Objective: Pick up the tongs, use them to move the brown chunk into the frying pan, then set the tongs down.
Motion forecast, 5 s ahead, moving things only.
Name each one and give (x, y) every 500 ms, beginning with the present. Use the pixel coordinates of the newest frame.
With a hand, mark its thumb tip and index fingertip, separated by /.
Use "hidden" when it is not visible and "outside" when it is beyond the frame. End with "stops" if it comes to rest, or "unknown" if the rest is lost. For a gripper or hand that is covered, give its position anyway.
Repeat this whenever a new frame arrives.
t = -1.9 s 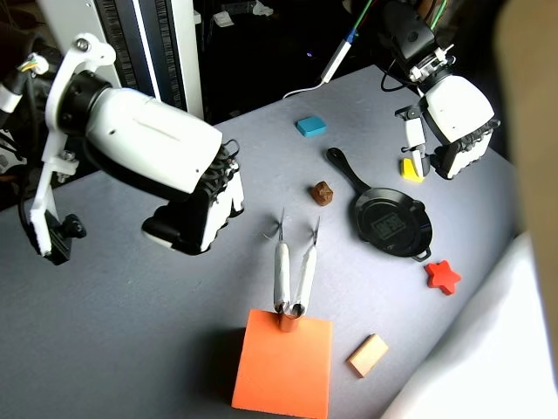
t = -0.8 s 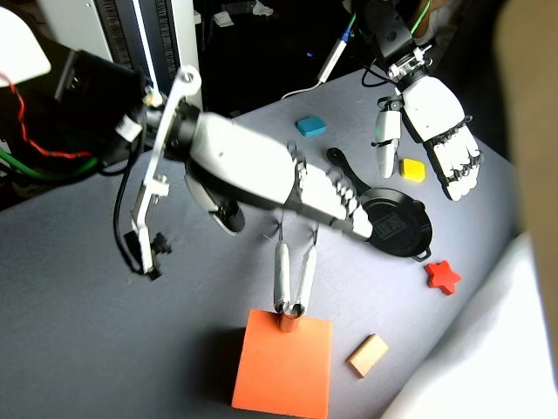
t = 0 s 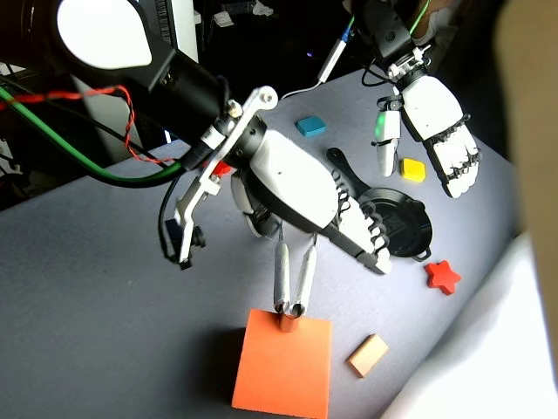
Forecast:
white-handled metal tongs: (295, 267) (295, 267) (295, 267) (295, 267) (295, 267) (292, 267) (285, 265) (286, 264) (283, 252) (277, 231) (275, 208)
orange box: (282, 364) (282, 364) (282, 364) (282, 364) (282, 364) (281, 364) (274, 367) (259, 373) (248, 375) stops
left robot hand: (269, 234)/(377, 248) (256, 240)/(364, 265) (254, 255)/(357, 277) (252, 271)/(350, 289) (251, 288)/(346, 302) (254, 288)/(339, 298) (257, 288)/(315, 295) (259, 289)/(302, 295) (258, 274)/(296, 282) (256, 247)/(286, 259) (253, 218)/(273, 234)
right robot hand: (386, 175)/(452, 196) (386, 175)/(452, 198) (385, 175)/(452, 197) (384, 174)/(452, 196) (386, 173)/(454, 194) (388, 172)/(456, 190) (390, 171)/(458, 189) (393, 170)/(461, 186) (395, 169)/(463, 185) (397, 167)/(464, 183) (399, 166)/(466, 181)

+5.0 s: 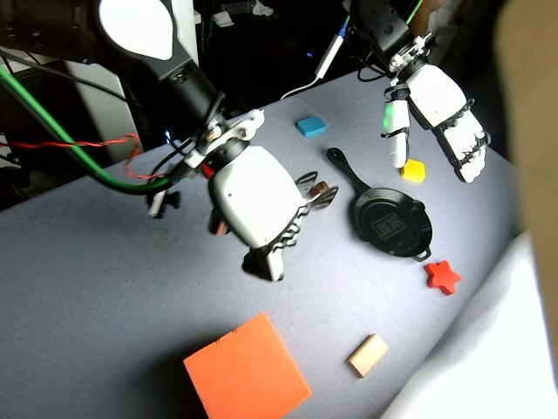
white-handled metal tongs: (275, 208) (298, 194) (301, 190) (296, 194) (292, 203) (289, 207) (289, 207) (288, 207) (287, 207) (286, 208) (299, 209)
brown chunk: (322, 193) (322, 193) (322, 193) (322, 193) (320, 193) (320, 193) (320, 193) (317, 192) (323, 200) (329, 207) (343, 210)
left robot hand: (253, 218)/(273, 234) (280, 204)/(303, 223) (282, 201)/(303, 220) (278, 203)/(298, 222) (274, 211)/(295, 230) (270, 216)/(291, 235) (270, 216)/(290, 235) (270, 216)/(288, 233) (266, 213)/(278, 232) (262, 209)/(268, 230) (276, 210)/(280, 232)
right robot hand: (399, 166)/(466, 181) (404, 166)/(471, 180) (404, 167)/(471, 180) (404, 166)/(472, 180) (402, 167)/(469, 181) (402, 167)/(469, 181) (403, 167)/(471, 180) (403, 167)/(471, 180) (412, 165)/(480, 177) (420, 163)/(490, 173) (426, 162)/(496, 171)

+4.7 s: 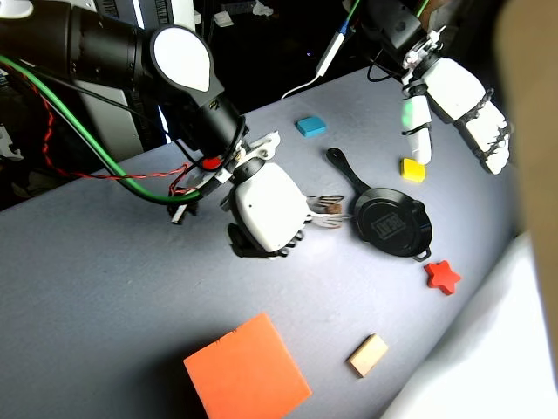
white-handled metal tongs: (286, 208) (308, 210) (331, 212) (353, 214) (354, 214) (332, 207) (289, 212) (281, 239) (285, 254) (279, 244) (274, 234)
brown chunk: (331, 210) (350, 210) (369, 209) (388, 209) (389, 217) stops
left robot hand: (261, 208)/(264, 230) (286, 212)/(291, 233) (311, 215)/(317, 237) (336, 219)/(344, 240) (331, 220)/(348, 246) (305, 215)/(324, 241) (258, 221)/(283, 244) (252, 245)/(282, 268) (245, 244)/(299, 272) (235, 238)/(304, 266) (213, 230)/(280, 252)
right robot hand: (424, 162)/(493, 172) (428, 162)/(498, 170) (431, 161)/(502, 168) (435, 161)/(506, 166) (433, 161)/(504, 166) (423, 161)/(494, 170) (395, 164)/(464, 181) (364, 168)/(432, 193) (364, 168)/(432, 193) (364, 168)/(433, 193) (365, 168)/(426, 188)

